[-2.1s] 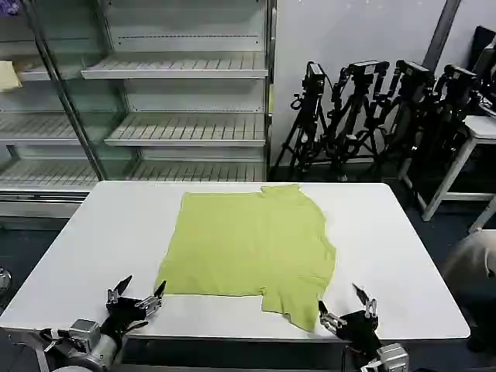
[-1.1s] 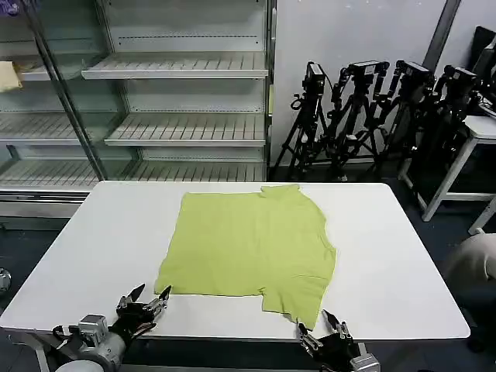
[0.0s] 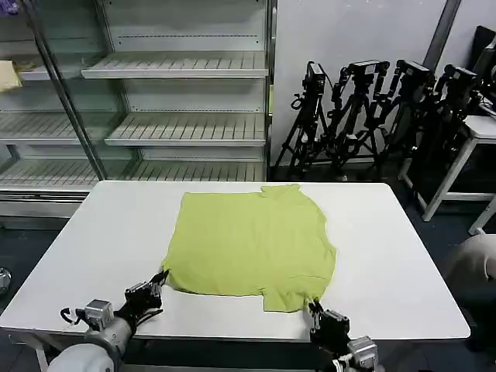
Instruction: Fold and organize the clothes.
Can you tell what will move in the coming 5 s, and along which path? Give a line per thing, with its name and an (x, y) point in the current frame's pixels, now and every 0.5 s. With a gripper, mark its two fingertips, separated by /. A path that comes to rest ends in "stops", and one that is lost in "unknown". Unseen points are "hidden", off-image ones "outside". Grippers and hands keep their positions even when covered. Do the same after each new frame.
lime green T-shirt: (253, 246) (253, 237) (252, 229) (252, 226) (252, 226) (252, 226) (252, 226) (252, 226) (252, 229) (251, 247) (250, 268)
robot's left gripper: (168, 270)/(168, 270) (173, 247)/(174, 247) (175, 232)/(175, 232) (176, 233)/(177, 233) (176, 231)/(178, 231) (163, 230)/(186, 231) (162, 239)/(186, 242) (171, 249)/(172, 249) (173, 254)/(173, 254) (166, 276)/(166, 277) (143, 298)/(170, 302)
robot's right gripper: (306, 284)/(306, 284) (303, 247)/(303, 247) (303, 231)/(303, 231) (304, 225)/(304, 225) (304, 227)/(304, 227) (300, 227)/(324, 220) (310, 242)/(335, 236) (321, 254)/(321, 254) (322, 258)/(322, 258) (327, 278)/(327, 278) (319, 303)/(347, 293)

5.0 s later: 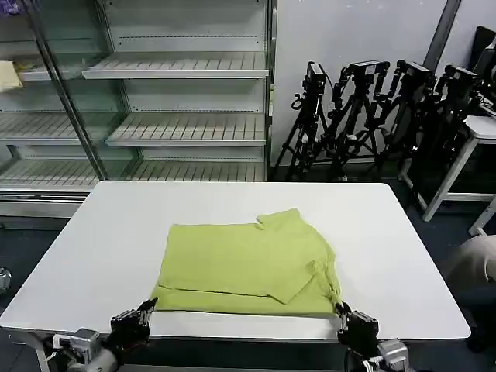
lime green T-shirt: (250, 268) (251, 274) (251, 274) (251, 274) (251, 274) (251, 274) (251, 274) (251, 275) (252, 277) (252, 283) (253, 287)
robot's left gripper: (143, 298)/(170, 302) (139, 286)/(168, 291) (155, 244)/(182, 248) (164, 225)/(188, 228) (164, 228)/(186, 230) (175, 229)/(176, 229) (179, 229)/(180, 229) (177, 225)/(178, 225) (172, 230)/(173, 230) (173, 245)/(174, 245) (174, 254)/(175, 254)
robot's right gripper: (319, 303)/(347, 293) (325, 291)/(355, 281) (310, 238)/(338, 232) (294, 210)/(319, 208) (298, 205)/(302, 205) (297, 209)/(297, 209) (296, 209)/(296, 209) (298, 206)/(298, 206) (305, 213)/(305, 213) (311, 231)/(311, 231) (318, 244)/(318, 244)

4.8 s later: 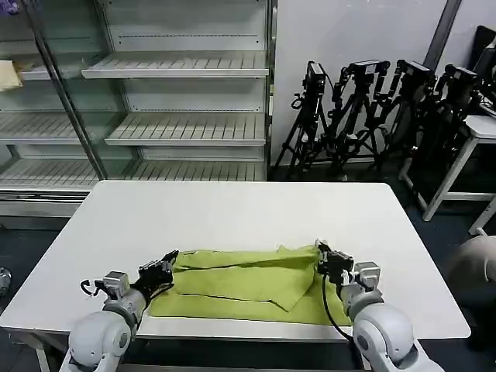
lime green T-shirt: (253, 286) (253, 287) (254, 288) (254, 288) (255, 288) (252, 288) (248, 287) (186, 278) (212, 281) (222, 282) (227, 283)
robot's left gripper: (177, 252)/(177, 252) (173, 257)/(173, 257) (159, 258)/(184, 260) (156, 259)/(181, 259) (170, 272)/(170, 272) (175, 280)/(176, 280) (167, 272)/(168, 272) (108, 247)/(109, 247) (171, 248)/(171, 248) (226, 260)/(226, 260) (234, 253)/(261, 262)
robot's right gripper: (316, 240)/(316, 240) (320, 246)/(320, 246) (309, 255)/(335, 251) (315, 254)/(342, 250) (328, 254)/(357, 251) (331, 255)/(359, 252) (332, 255)/(361, 252) (331, 254)/(359, 252) (332, 256)/(361, 253) (339, 256)/(368, 254) (345, 258)/(374, 256)

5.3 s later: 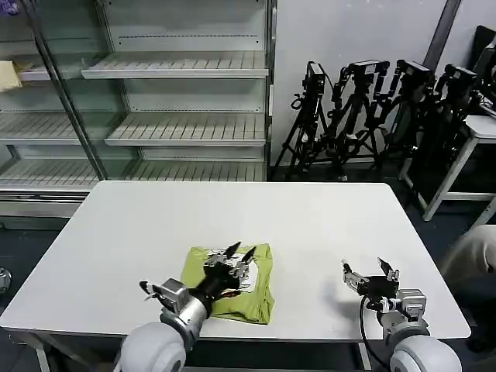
lime green T-shirt: (227, 284) (227, 284) (227, 284) (229, 284) (225, 283) (161, 275) (114, 264) (161, 266) (213, 280) (231, 284) (231, 284)
robot's left gripper: (237, 246)/(264, 255) (185, 254)/(212, 257) (179, 268)/(204, 269) (195, 274)/(196, 274) (197, 272)/(197, 272) (152, 255)/(153, 255) (68, 228)/(69, 228) (187, 242)/(188, 242) (238, 248)/(266, 259) (265, 238)/(295, 249) (205, 221)/(234, 230)
robot's right gripper: (343, 256)/(373, 254) (340, 254)/(369, 252) (342, 254)/(371, 252) (340, 253)/(369, 251) (339, 254)/(368, 251) (338, 252)/(367, 250) (335, 252)/(363, 250) (340, 251)/(369, 248) (335, 228)/(365, 224) (331, 212)/(361, 206) (322, 211)/(352, 204)

